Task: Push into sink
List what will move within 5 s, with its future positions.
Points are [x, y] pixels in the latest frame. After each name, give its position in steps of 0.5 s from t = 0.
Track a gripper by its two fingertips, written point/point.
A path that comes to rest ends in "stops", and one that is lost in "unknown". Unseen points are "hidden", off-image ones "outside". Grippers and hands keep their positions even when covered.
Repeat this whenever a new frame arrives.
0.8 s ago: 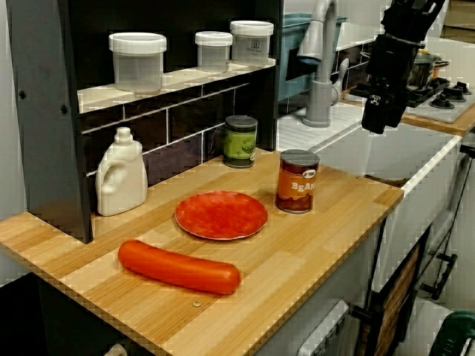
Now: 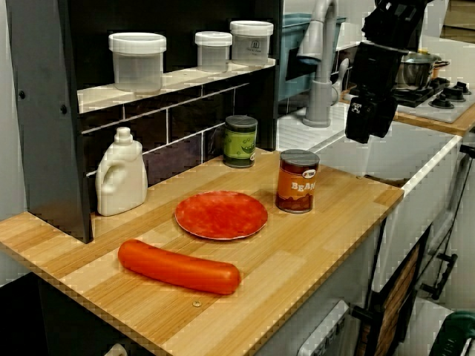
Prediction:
orange can of beans: [297, 182] [297, 182] [297, 182] [297, 182] [297, 182] [297, 182] [297, 182] [297, 182] [297, 182] [301, 180] [308, 178]
black robot gripper: [356, 141]/[376, 135] [334, 137]/[356, 128] [312, 133]/[335, 120] [270, 153]/[297, 141] [229, 173]/[258, 162] [220, 188]/[247, 179] [234, 201]/[255, 195] [245, 209]/[260, 207] [250, 203]/[259, 201] [263, 191]/[269, 189] [281, 175]/[287, 173]

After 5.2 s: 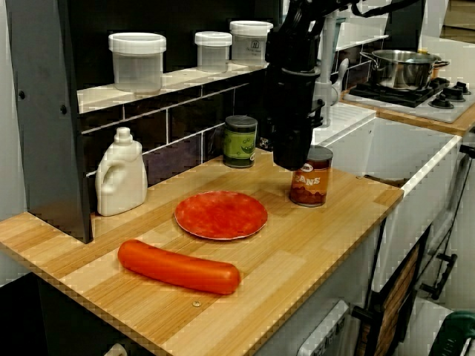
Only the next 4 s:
orange can of beans: [311, 177] [312, 176] [313, 175] [324, 168] [334, 161] [342, 155] hidden hidden hidden
black robot gripper: [288, 168]/[294, 166] [287, 171]/[293, 168] [286, 173]/[292, 171] [308, 176]/[314, 174] [330, 180]/[336, 177] [348, 182]/[355, 179] [350, 180]/[362, 175] [352, 178]/[369, 170] [354, 177]/[376, 165]

